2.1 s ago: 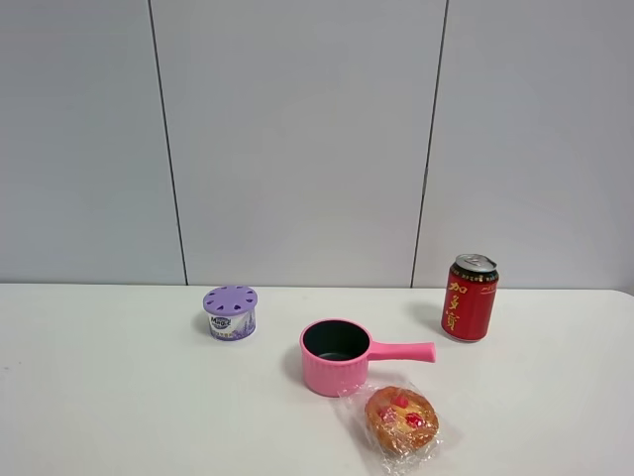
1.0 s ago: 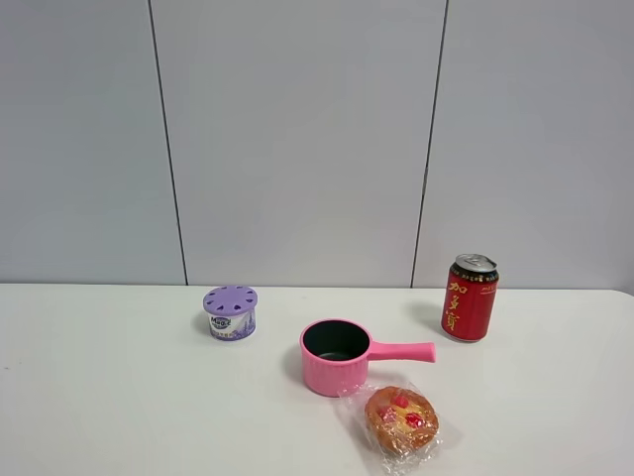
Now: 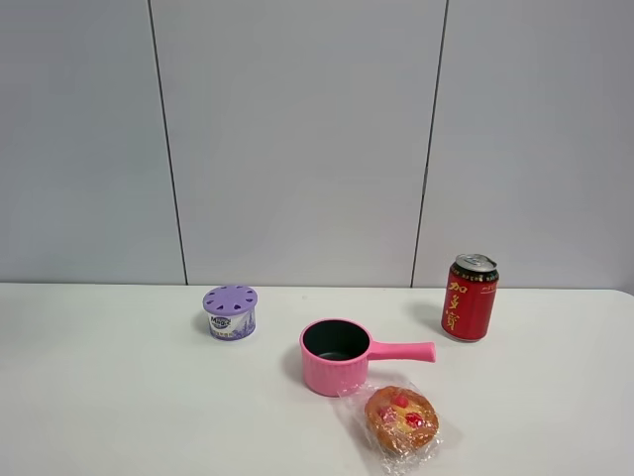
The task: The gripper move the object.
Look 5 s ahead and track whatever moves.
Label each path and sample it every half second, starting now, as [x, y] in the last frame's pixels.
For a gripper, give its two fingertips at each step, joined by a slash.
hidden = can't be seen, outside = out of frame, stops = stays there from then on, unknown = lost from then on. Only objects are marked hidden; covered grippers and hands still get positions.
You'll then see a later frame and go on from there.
pink toy saucepan: [348, 356] [348, 356] [348, 356] [348, 356] [348, 356] [348, 356] [348, 356] [348, 356] [346, 354] [344, 329] [347, 268]
black robot gripper: outside [346, 99]/[344, 97] [401, 158]/[399, 155] [410, 269]/[410, 266] [398, 350]/[395, 340] [401, 370]/[393, 349] [398, 379]/[390, 356] [396, 381]/[388, 358] [393, 380]/[387, 363] [394, 352]/[391, 344] [400, 280]/[397, 272]

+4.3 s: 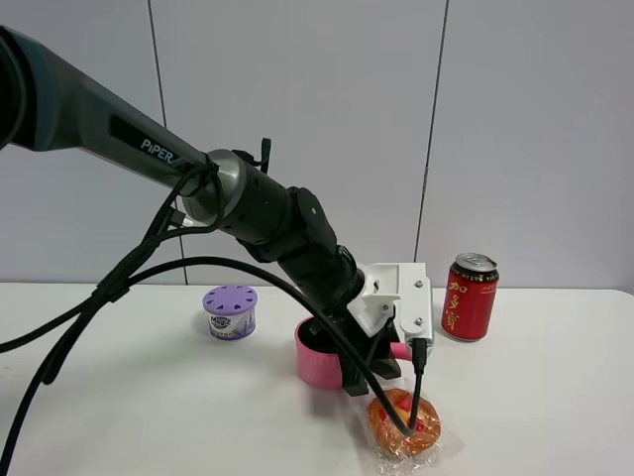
pink toy saucepan: [343, 351] [346, 290] [350, 229] [319, 203] [243, 222] [168, 240] [132, 261] [145, 288] [154, 305] [155, 312] [155, 313]
black robot gripper: [391, 378]/[388, 370] [398, 306]/[395, 298] [404, 234]/[401, 226] [370, 207]/[370, 199] [285, 237]/[292, 228] [199, 268]/[213, 258] [155, 295]/[172, 285] [154, 319]/[172, 312] [159, 338]/[176, 331] [152, 353]/[191, 335] [139, 334]/[189, 306]

